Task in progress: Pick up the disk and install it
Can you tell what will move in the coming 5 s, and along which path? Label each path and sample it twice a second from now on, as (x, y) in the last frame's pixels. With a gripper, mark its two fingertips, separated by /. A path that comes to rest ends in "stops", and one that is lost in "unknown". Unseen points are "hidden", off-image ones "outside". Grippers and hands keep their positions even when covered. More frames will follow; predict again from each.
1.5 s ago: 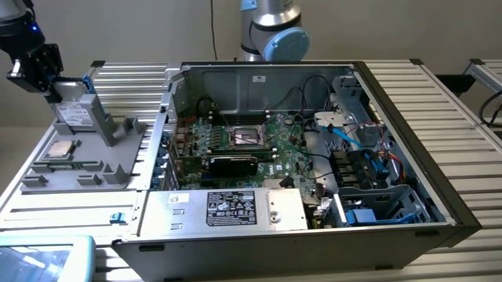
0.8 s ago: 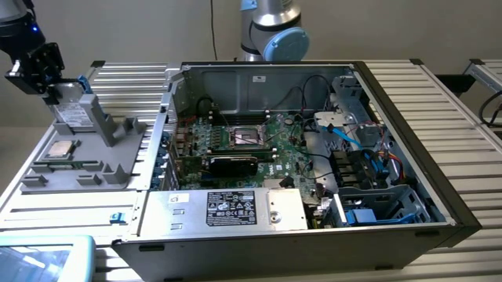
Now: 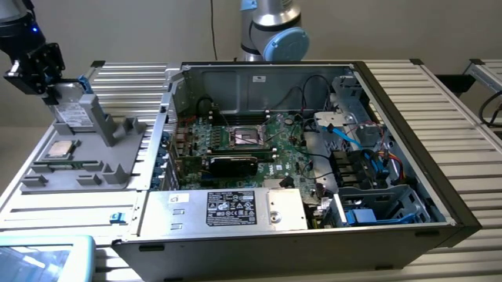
hard disk in blue caddy: (77, 108) (77, 108) (76, 108) (75, 107) (74, 105) (70, 98) (66, 90) (61, 82) (57, 74) (55, 66) (56, 56)
gripper: (66, 96)/(56, 107) (66, 96)/(56, 107) (64, 98)/(58, 106) (64, 99)/(58, 106) (62, 95)/(56, 102) (59, 89)/(53, 97) (55, 82)/(48, 90) (51, 76)/(44, 83) (46, 66)/(38, 73) (42, 56)/(34, 63) (44, 45)/(36, 52)

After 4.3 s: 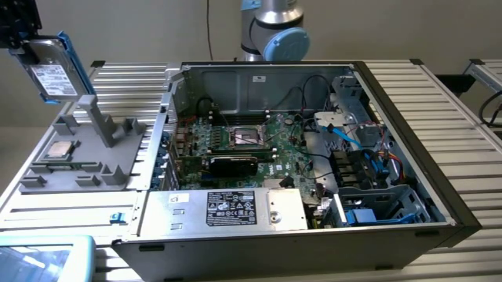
hard disk in blue caddy: (54, 70) (55, 60) (56, 50) (57, 40) (62, 31) (67, 25) (72, 22) (79, 20) (87, 20) (96, 20) (104, 20)
gripper: (43, 60)/(35, 67) (43, 50)/(35, 57) (46, 38)/(37, 45) (49, 27)/(40, 33) (53, 17)/(45, 23) (57, 10)/(49, 16) (62, 7)/(54, 13) (69, 5)/(61, 11) (77, 5)/(69, 11) (85, 4)/(77, 10) (94, 3)/(86, 10)

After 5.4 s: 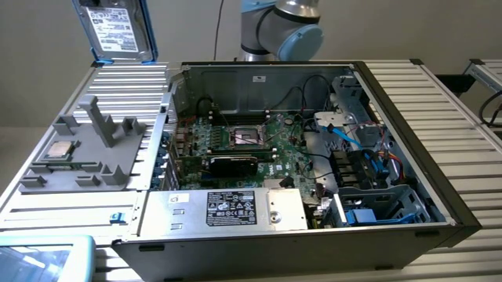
hard disk in blue caddy: (112, 20) (121, 20) (130, 20) (139, 20) (150, 21) (160, 23) (171, 25) (181, 27) (192, 29) (203, 31) (215, 32)
gripper: (100, 3)/(93, 9) (109, 2)/(102, 9) (117, 1)/(111, 8) (126, 2)/(120, 9) (136, 3)/(130, 10) (148, 4)/(143, 11) (158, 6)/(153, 13) (167, 7)/(163, 16) (177, 9)/(174, 18) (189, 10)/(185, 18) (201, 10)/(199, 19)

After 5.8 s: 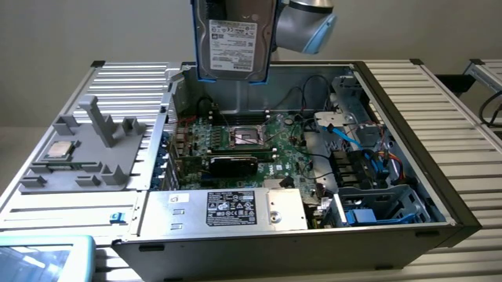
hard disk in blue caddy: (235, 34) (242, 38) (249, 42) (256, 47) (267, 53) (280, 60) (293, 66) (309, 72) (326, 77) (345, 79) (360, 80)
gripper: (218, 11)/(216, 20) (226, 15)/(225, 24) (232, 19)/(231, 28) (239, 23)/(239, 33) (248, 28)/(248, 39) (259, 34)/(259, 46) (271, 40)/(272, 53) (284, 47)/(287, 60) (302, 51)/(306, 65) (322, 54)/(328, 68) (337, 54)/(344, 69)

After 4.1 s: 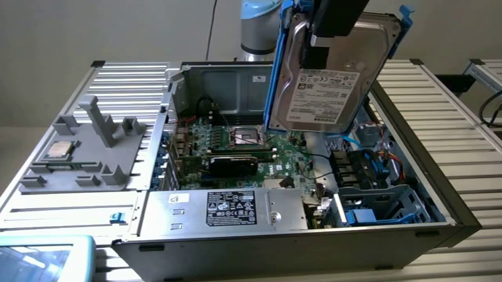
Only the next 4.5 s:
hard disk in blue caddy: (329, 78) (348, 79) (363, 80) (373, 80) (383, 80) (392, 81) (398, 81) (405, 82) (410, 83) (417, 86)
gripper: (306, 52)/(310, 66) (326, 54)/(332, 69) (339, 54)/(346, 69) (350, 54)/(358, 69) (361, 54)/(370, 69) (371, 54)/(380, 69) (380, 54)/(390, 69) (383, 54)/(394, 69) (389, 54)/(400, 68) (394, 59)/(407, 74)

